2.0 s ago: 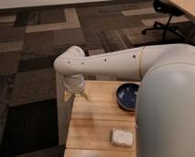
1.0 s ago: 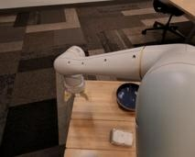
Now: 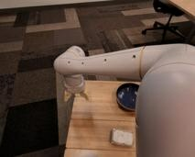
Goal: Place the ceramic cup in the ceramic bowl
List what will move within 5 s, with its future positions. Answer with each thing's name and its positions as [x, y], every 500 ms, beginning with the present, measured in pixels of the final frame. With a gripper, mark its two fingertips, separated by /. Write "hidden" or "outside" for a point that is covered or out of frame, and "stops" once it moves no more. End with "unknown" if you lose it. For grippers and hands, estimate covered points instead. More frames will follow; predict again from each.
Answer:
robot's right gripper: [68, 103]/[87, 101] [68, 103]/[87, 101] [68, 103]/[87, 101] [68, 103]/[87, 100] [68, 103]/[87, 100] [68, 103]/[87, 100] [68, 103]/[87, 100] [76, 97]/[95, 97] [91, 93]/[111, 94] [92, 93]/[112, 94] [104, 90]/[124, 92]

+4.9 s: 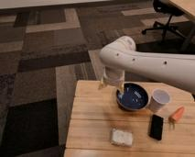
white ceramic cup: [159, 100] [159, 100] [159, 100] [159, 100] [159, 100] [161, 99] [165, 98] [164, 95] [150, 89] [140, 89] [137, 91]
robot's right gripper: [101, 91]/[121, 93] [121, 89]/[140, 90] [126, 89]/[146, 91] [133, 89]/[152, 90] [139, 90]/[158, 93] [141, 95]/[158, 98] [150, 97]/[152, 97] [157, 90]/[158, 90] [141, 86]/[142, 86] [130, 88]/[131, 87] [127, 90]/[128, 90]

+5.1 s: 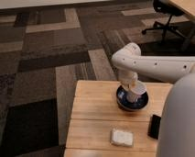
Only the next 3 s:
robot's right gripper: [126, 91]/[127, 90] [122, 92]/[130, 90] [116, 93]/[136, 89] [116, 93]/[136, 88] [115, 90]/[136, 84] [111, 83]/[130, 74] [108, 81]/[127, 73]

